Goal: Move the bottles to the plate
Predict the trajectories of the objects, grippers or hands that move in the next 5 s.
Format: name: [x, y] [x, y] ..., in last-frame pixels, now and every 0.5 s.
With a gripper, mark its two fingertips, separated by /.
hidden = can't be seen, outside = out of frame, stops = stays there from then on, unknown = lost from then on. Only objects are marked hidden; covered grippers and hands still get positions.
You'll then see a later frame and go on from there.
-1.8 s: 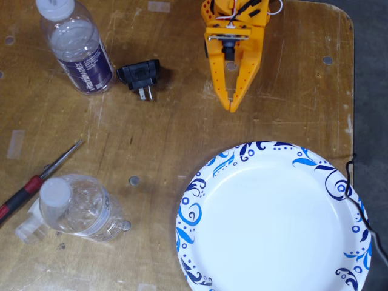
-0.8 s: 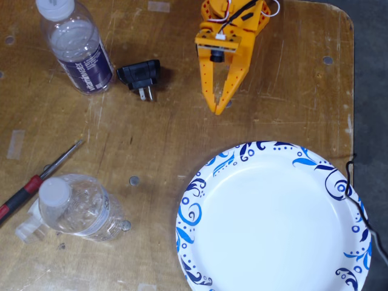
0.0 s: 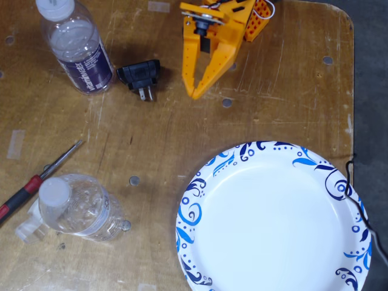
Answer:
clear water bottle: [82, 208] [82, 208] [82, 208] [82, 208] [82, 208] [82, 208] [82, 208] [85, 206] [86, 207] [82, 209] [70, 206]
gripper: [191, 97]/[191, 97] [178, 64]/[172, 64] [148, 121]/[132, 118] [116, 190]/[100, 185] [83, 177]/[50, 162] [79, 202]/[46, 187] [72, 212]/[39, 196] [64, 207]/[52, 201] [61, 206]/[50, 199] [61, 206]/[50, 200] [43, 198]/[31, 192]

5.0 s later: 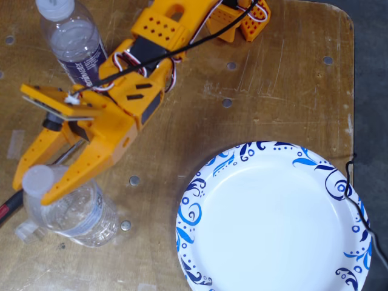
clear water bottle: [70, 206] [151, 198] [221, 193] [248, 198] [265, 186] [306, 184] [309, 195] [304, 195] [304, 194] [309, 198] [309, 197]
gripper: [43, 198]/[31, 192] [120, 172]/[103, 169] [233, 202]/[213, 202] [271, 216]/[252, 217] [278, 188]/[262, 190] [334, 178]/[317, 183] [327, 188]/[311, 193] [328, 188]/[312, 193] [325, 188]/[309, 193] [346, 189]/[320, 198] [382, 170]/[330, 197]

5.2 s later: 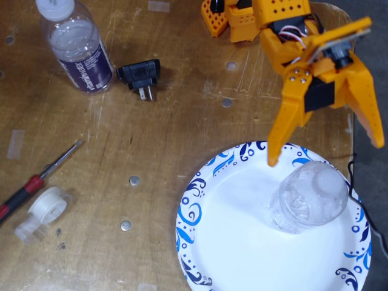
purple-label vitaminwater bottle: [76, 45] [76, 45] [76, 45] [76, 45] [76, 45] [77, 45] [78, 46] [73, 42] [62, 75] [126, 127] [190, 178]
gripper: [368, 145]/[305, 179] [207, 49]/[151, 55] outside outside [54, 13]/outside [43, 21]/outside [37, 15]/[34, 3] [29, 5]/outside [46, 36]/[28, 31] [193, 203]/[164, 201] [246, 240]/[217, 239]

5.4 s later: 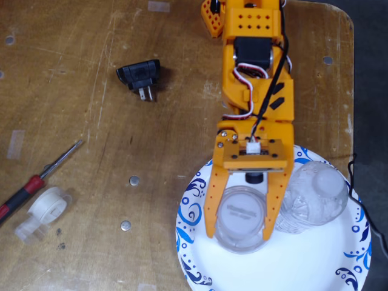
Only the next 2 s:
gripper: [260, 241]/[232, 241] [254, 239]/[227, 239] [256, 234]/[229, 234] [255, 234]/[229, 234] [268, 233]/[231, 235]

